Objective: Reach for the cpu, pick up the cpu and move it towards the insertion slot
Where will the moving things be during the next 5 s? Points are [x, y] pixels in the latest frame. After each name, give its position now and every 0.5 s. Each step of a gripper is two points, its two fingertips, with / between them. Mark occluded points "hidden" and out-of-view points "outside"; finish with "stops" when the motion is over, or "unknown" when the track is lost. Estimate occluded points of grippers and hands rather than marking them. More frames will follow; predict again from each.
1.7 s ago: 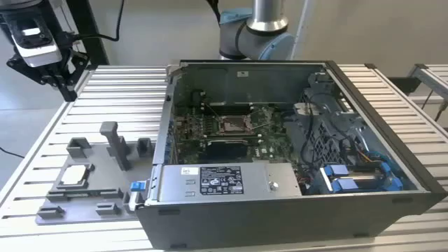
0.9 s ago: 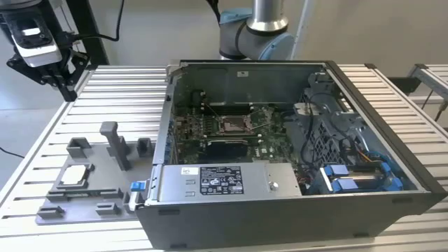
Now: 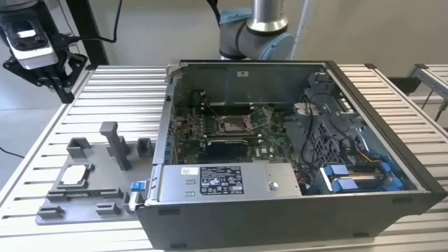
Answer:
gripper: [68, 97]/[68, 97] [63, 101]/[63, 101] [58, 105]/[58, 105] [53, 107]/[53, 107] [52, 108]/[52, 108] [52, 108]/[52, 108] [73, 103]/[23, 103] [73, 103]/[23, 103] [73, 103]/[23, 103] [73, 104]/[23, 103] [74, 106]/[25, 106]

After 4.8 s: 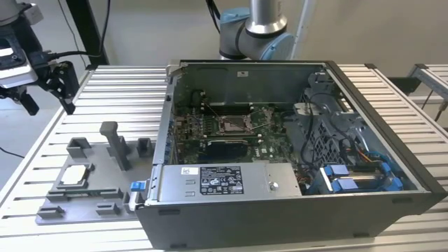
gripper: [74, 105]/[25, 105] [74, 106]/[24, 106] [74, 108]/[25, 108] [74, 111]/[26, 111] [75, 114]/[28, 115] [76, 117]/[29, 119] [77, 120]/[30, 122] [78, 124]/[32, 126] [78, 128]/[32, 130] [79, 131]/[33, 133] [80, 133]/[34, 135]

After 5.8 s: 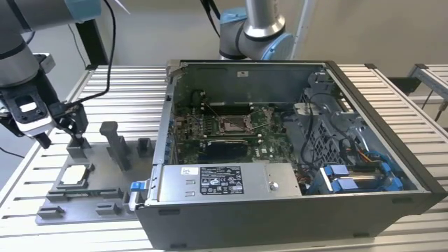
gripper: [81, 137]/[37, 139] [81, 143]/[37, 145] [81, 149]/[37, 151] [82, 152]/[38, 154] [83, 155]/[39, 157] [84, 158]/[41, 160] [85, 160]/[42, 162] [86, 162]/[44, 164] [87, 163]/[45, 166] stops

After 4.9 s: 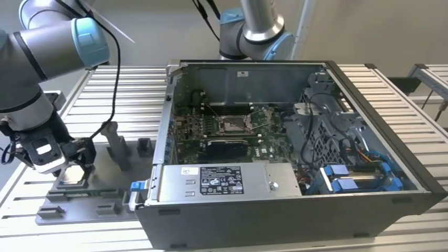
silver square CPU: [74, 174] [74, 174] [74, 174] [74, 174] [74, 174] [73, 174] [73, 174] [73, 174] [67, 167] [62, 161] [57, 155]
gripper: [88, 166]/[47, 168] [89, 166]/[47, 169] [89, 167]/[47, 169] [89, 168]/[47, 170] [89, 168]/[47, 170] [89, 168]/[47, 170] [71, 172]/[71, 172] [70, 172]/[70, 172] [66, 166]/[66, 166] [62, 160]/[62, 160] [58, 154]/[58, 154]

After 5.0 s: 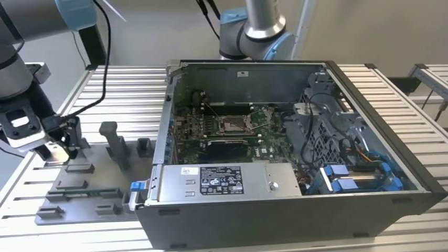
silver square CPU: [57, 155] [53, 150] [50, 145] [46, 141] [45, 140] [43, 137] [38, 132] [33, 125] [27, 116] [19, 106] [11, 95]
gripper: [58, 154]/[58, 154] [55, 149]/[55, 149] [51, 142]/[51, 142] [48, 138]/[48, 138] [48, 138]/[48, 138] [46, 135]/[46, 135] [43, 130]/[43, 130] [38, 123]/[38, 123] [32, 113]/[32, 113] [25, 104]/[25, 104] [19, 94]/[19, 94]

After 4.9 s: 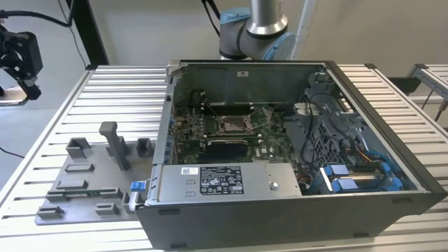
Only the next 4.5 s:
silver square CPU: [12, 97] [9, 90] [5, 83] [2, 76] [1, 72] [4, 72] [14, 72] [23, 72] [31, 72] [38, 72]
gripper: [20, 96]/[20, 96] [13, 86]/[13, 86] [8, 78]/[8, 78] [4, 73]/[4, 73] [5, 72]/[5, 72] [14, 73]/[14, 73] [24, 73]/[24, 73] [34, 74]/[34, 74] [43, 74]/[43, 74] [50, 74]/[50, 74]

